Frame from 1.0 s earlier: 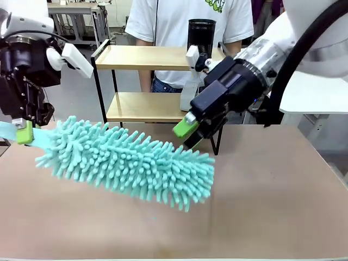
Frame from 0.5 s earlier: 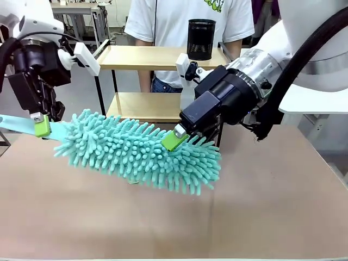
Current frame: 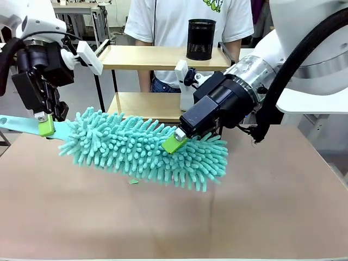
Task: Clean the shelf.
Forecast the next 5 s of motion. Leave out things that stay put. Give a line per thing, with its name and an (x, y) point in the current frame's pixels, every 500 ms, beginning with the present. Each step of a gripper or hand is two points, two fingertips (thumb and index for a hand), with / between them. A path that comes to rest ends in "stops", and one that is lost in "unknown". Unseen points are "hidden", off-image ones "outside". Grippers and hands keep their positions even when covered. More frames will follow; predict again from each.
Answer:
turquoise microfiber duster: (127, 147) (128, 150) (129, 152) (130, 154) (186, 110) (242, 66) (327, 28) (337, 67) (320, 105) stops
human hand on the right: outside outside outside outside outside outside outside outside (266, 91)/(255, 99) (286, 74)/(278, 84) (285, 72)/(276, 81)
robot's left gripper: (49, 137)/(53, 139) (49, 140)/(54, 142) (48, 143)/(53, 145) (41, 145)/(54, 151) (15, 122)/(45, 136) outside outside outside stops
robot's right gripper: (169, 166)/(161, 158) (169, 168)/(164, 162) (168, 167)/(166, 165) (168, 169)/(167, 167) (173, 167)/(172, 164) (257, 106)/(260, 100) outside outside (331, 117)/(333, 111) stops

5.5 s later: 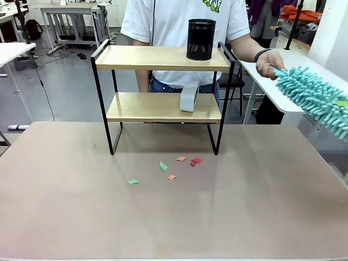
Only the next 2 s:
turquoise microfiber duster: (319, 101) (315, 96) (286, 59) (218, 10) (200, 10)
human hand on the right: (283, 69)/(273, 78) (281, 66)/(272, 75) (266, 58)/(257, 69) outside outside
robot's right gripper: (331, 126)/(341, 100) (331, 126)/(343, 97) (337, 112)/outside (251, 114)/(253, 80) (239, 110)/(240, 77)

